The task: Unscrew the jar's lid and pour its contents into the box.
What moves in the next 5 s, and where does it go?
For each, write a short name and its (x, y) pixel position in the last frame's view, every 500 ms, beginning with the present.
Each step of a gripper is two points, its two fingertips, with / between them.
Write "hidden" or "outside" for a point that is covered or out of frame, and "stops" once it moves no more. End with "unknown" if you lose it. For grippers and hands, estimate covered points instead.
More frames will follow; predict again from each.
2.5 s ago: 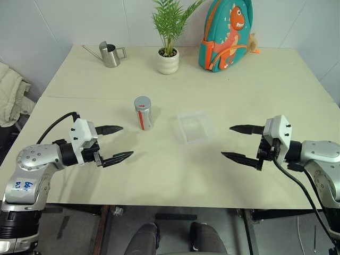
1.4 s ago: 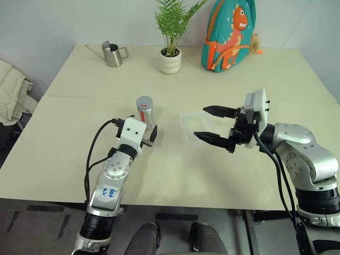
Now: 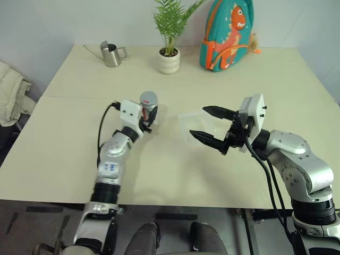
silver jar with red stripe: (150, 111) (169, 117) (176, 121) (176, 121) (174, 120) (174, 128) (175, 135) (163, 124) (171, 127) (170, 127) (169, 131)
grey lid with red arrow: (149, 99) (169, 99) (176, 104) (176, 104) (174, 104) (171, 113) (171, 120) (158, 112) (168, 115) (168, 115) (167, 119)
left gripper: (142, 104)/(157, 106) (168, 105)/(175, 118) (175, 108)/(184, 120) (175, 108)/(183, 121) (173, 107)/(180, 120) (173, 117)/(180, 131) (174, 122)/(180, 139) (160, 114)/(168, 127) (171, 117)/(176, 131) (170, 118)/(176, 131) (169, 121)/(175, 135)
right gripper: (202, 108)/(189, 131) (168, 79)/(154, 101) (172, 81)/(157, 101) (174, 96)/(163, 114) (173, 95)/(165, 109) (167, 103)/(163, 122) (165, 110)/(165, 131) (176, 97)/(172, 123) (158, 101)/(151, 127) (170, 96)/(165, 121) (174, 92)/(167, 116)

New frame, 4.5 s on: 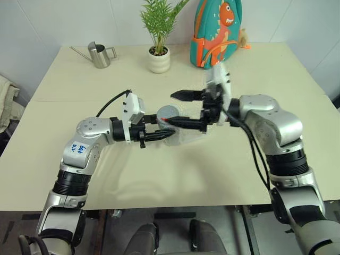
right gripper: (170, 96)/(165, 121) (174, 92)/(167, 116) (158, 99)/(151, 124) (161, 100)/(152, 125) (194, 88)/(186, 109) (188, 81)/(181, 105) (160, 102)/(152, 127) (176, 94)/(168, 117) (192, 87)/(184, 107) (175, 88)/(167, 111) (159, 94)/(150, 118)

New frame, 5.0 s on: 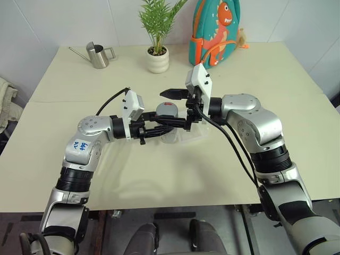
silver jar with red stripe: (168, 124) (168, 124) (168, 125) (168, 126) (168, 127) (167, 128) (165, 125) (171, 117) (177, 76) (196, 84) (200, 87)
grey lid with red arrow: (167, 111) (167, 111) (167, 112) (167, 113) (168, 106) (184, 84) (245, 109) (247, 124) (253, 126) (257, 128) (257, 128)
left gripper: (168, 114)/(174, 127) (168, 114)/(174, 127) (168, 116)/(174, 128) (168, 116)/(174, 129) (168, 117)/(175, 130) (166, 119)/(173, 132) (164, 116)/(171, 130) (171, 109)/(177, 122) (172, 72)/(184, 81) (197, 91)/(203, 88) (201, 92)/(207, 93)
right gripper: (159, 94)/(150, 118) (177, 97)/(171, 121) (175, 96)/(169, 119) (166, 96)/(161, 119) (161, 96)/(158, 111) (181, 75)/(175, 84) (249, 103)/(236, 106) (257, 109)/(238, 113) (237, 117)/(225, 135) (235, 122)/(220, 138) (233, 125)/(217, 139)

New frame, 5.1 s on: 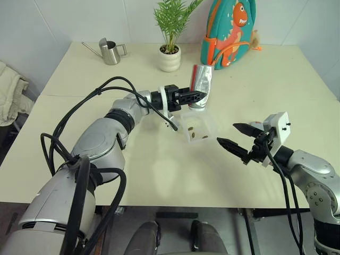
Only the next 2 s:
silver jar with red stripe: (200, 87) (186, 69) (111, 77) (73, 111) (70, 114)
grey lid with red arrow: (257, 127) (256, 127) (248, 125) stops
small brown seed: (190, 129) (202, 127) (194, 128) stops
small brown seed: (205, 137) (203, 137) (197, 135) stops
small brown seed: (193, 135) (192, 140) (187, 139) stops
left gripper: (201, 91)/(207, 95) (188, 75)/(194, 69) (103, 73)/(119, 76) (62, 111)/(80, 110) (63, 122)/(87, 124)
right gripper: (233, 125)/(217, 139) (232, 126)/(216, 140) (231, 126)/(216, 141) (228, 123)/(214, 139) (226, 121)/(212, 138)

